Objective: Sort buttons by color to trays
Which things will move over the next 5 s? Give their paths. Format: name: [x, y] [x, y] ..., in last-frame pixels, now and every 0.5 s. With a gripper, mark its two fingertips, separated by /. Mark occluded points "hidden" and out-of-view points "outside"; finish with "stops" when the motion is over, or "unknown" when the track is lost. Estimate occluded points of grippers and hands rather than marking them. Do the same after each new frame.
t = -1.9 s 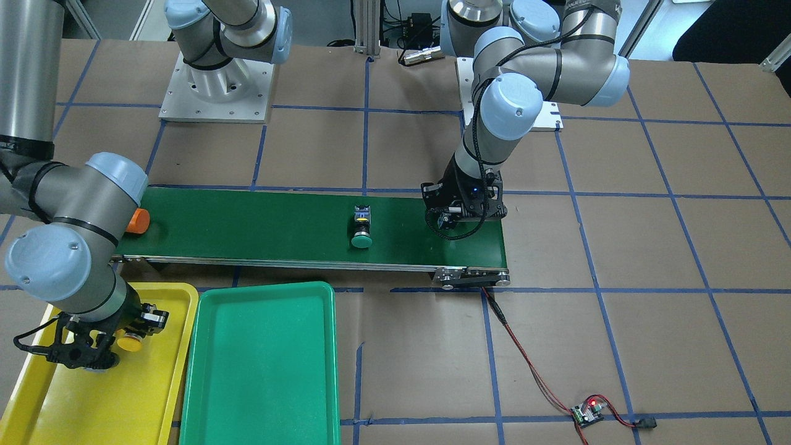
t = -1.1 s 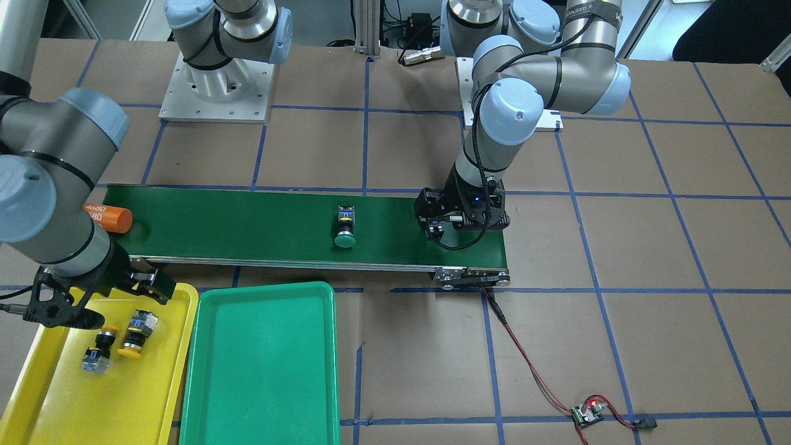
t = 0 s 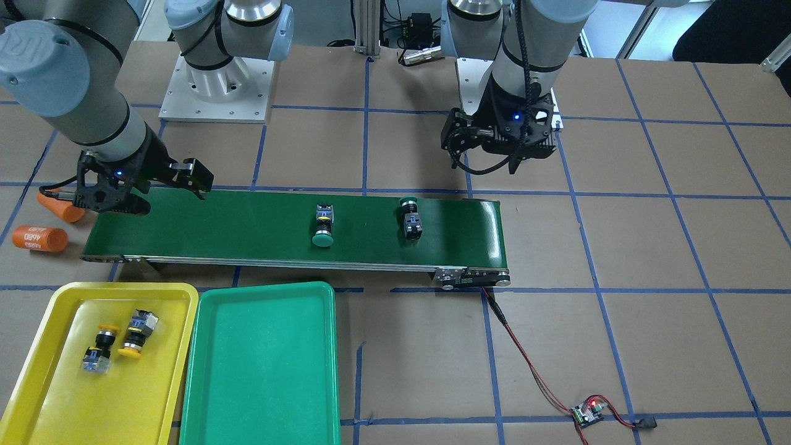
green-capped button: [323, 225] [313, 226] [302, 226] [293, 226] [283, 227] [272, 233] [257, 251] [228, 310] [229, 334] [230, 355] [230, 355]
green-capped button: [410, 219] [401, 218] [391, 218] [381, 217] [371, 216] [361, 216] [351, 215] [340, 215] [331, 214] [321, 214] [310, 213]
orange cylinder with white print: [40, 239] [33, 250] [26, 261] [28, 257] [32, 250] stops
robot's left gripper: [508, 172]/[456, 166] [590, 144]/[533, 143] [596, 143]/[535, 143] [590, 160]/[529, 158] [590, 163]/[529, 160] [588, 154]/[526, 150] [588, 156]/[527, 153] stops
robot's right gripper: [201, 195]/[148, 189] [243, 197]/[194, 191] [287, 208]/[239, 205] [306, 214]/[260, 212] [307, 222]/[264, 220] [291, 227]/[275, 226] [273, 243]/[256, 241] [242, 305]/[223, 304] [239, 338]/[221, 338] [244, 342]/[215, 342] [242, 329]/[189, 328]

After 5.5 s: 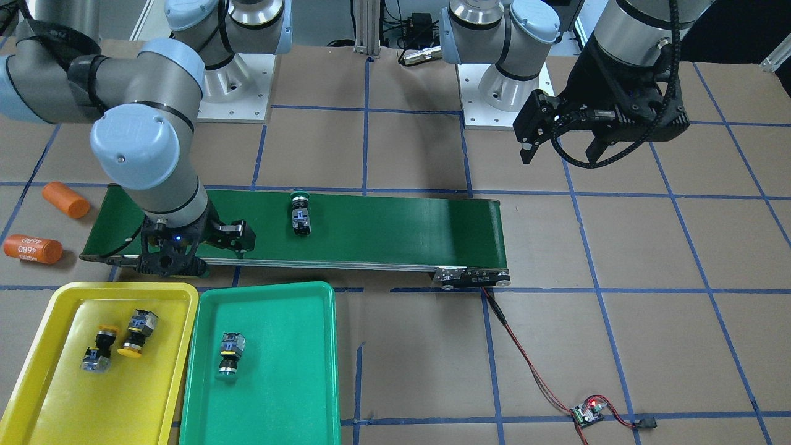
green-capped button: [299, 213] [289, 214] [281, 213] [273, 212] [266, 212] [264, 252] [264, 300] [264, 337] [267, 351] [266, 354] [266, 358]
robot's right gripper: [239, 256]/[186, 254] [270, 222]/[222, 220] [288, 220]/[242, 220] [290, 223]/[249, 223] [274, 225]/[258, 225] [265, 245]/[247, 245] [264, 315]/[245, 315] [269, 356]/[250, 357] [271, 366]/[250, 366] [268, 351]/[213, 351] [236, 265]/[177, 263]

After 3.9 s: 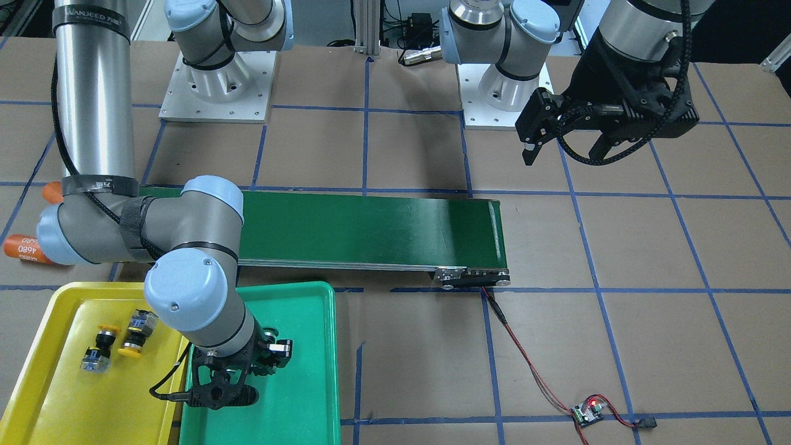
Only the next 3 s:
robot's right gripper: [272, 366]/[253, 366] [273, 361]/[222, 362] [242, 295]/[184, 293] [230, 186]/[172, 184] [226, 134]/[169, 131] stops

